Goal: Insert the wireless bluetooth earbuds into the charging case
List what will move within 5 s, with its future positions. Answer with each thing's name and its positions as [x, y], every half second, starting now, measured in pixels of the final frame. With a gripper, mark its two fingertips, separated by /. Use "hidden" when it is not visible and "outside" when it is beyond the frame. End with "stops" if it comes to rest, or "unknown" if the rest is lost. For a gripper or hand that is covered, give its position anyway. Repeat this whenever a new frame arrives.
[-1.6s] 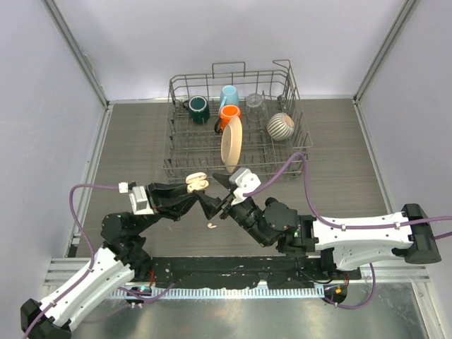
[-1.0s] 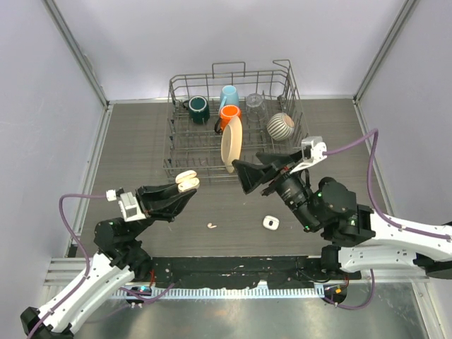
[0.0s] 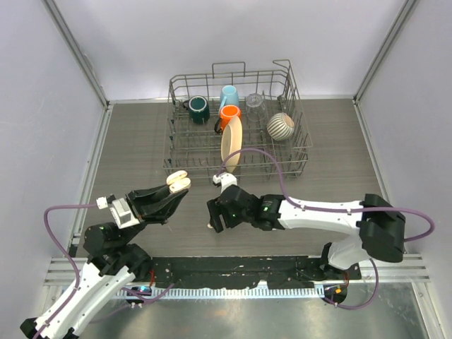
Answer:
beige earbud: [211, 226] hidden hidden hidden hidden hidden [237, 222] [237, 222] hidden hidden hidden
robot's right gripper: [212, 223]/[228, 214] [205, 231]/[220, 220] [205, 228]/[215, 219] [211, 222]/[214, 220] [235, 217]/[239, 217] [231, 214]/[246, 217] [231, 206]/[248, 204] [230, 208]/[248, 202] [229, 219]/[243, 213] stops

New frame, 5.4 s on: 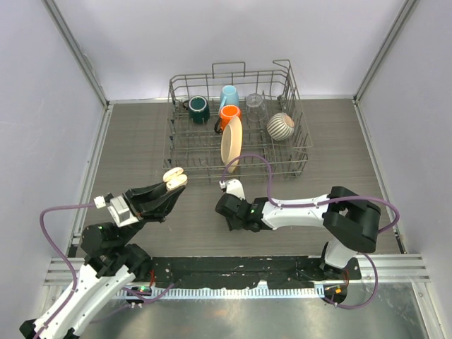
beige charging case: [175, 179] [175, 179] [175, 179] [175, 179] [177, 178] [182, 176] [188, 175] [191, 176] stops
robot's left gripper: [179, 178]/[183, 183] [179, 178]/[183, 183] [179, 178]/[183, 183] [179, 178]/[183, 184] [179, 178]/[183, 183] [186, 176]/[189, 181] [190, 175]/[194, 181] [197, 177]/[200, 183] stops
robot's right gripper: [232, 221]/[240, 218] [233, 220]/[240, 217] [234, 219]/[239, 217] [234, 219]/[239, 217] [237, 212]/[239, 211] [243, 170]/[246, 169] [219, 167]/[223, 165] [200, 168]/[203, 165] [189, 176]/[192, 174] stops

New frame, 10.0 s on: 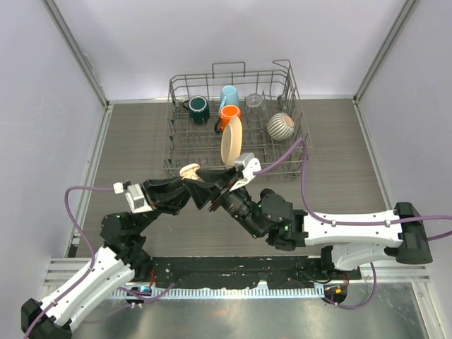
beige charging case: [191, 174] [192, 177] [200, 182] [207, 188] [209, 191] [221, 193] [232, 211] [234, 218] stops
beige earbud: [195, 176] [197, 178] [205, 184] [211, 190] hidden hidden hidden hidden hidden hidden hidden
robot's left gripper: [195, 175]/[198, 180] [197, 178]/[199, 183] [204, 183]/[206, 190] [211, 190]/[212, 196] [212, 189]/[214, 195] [220, 188]/[222, 193] [233, 212]/[236, 214] [233, 220]/[237, 221] [223, 214]/[240, 215] [196, 198]/[216, 200] [180, 176]/[205, 177]
robot's right gripper: [185, 178]/[197, 169] [201, 165]/[215, 158] [215, 152]/[230, 148] [206, 162]/[221, 158] [211, 181]/[223, 175] [263, 177]/[275, 179] [271, 179]/[283, 183] [272, 180]/[284, 184] [278, 181]/[291, 185] [292, 180]/[309, 185] [323, 143]/[346, 156]

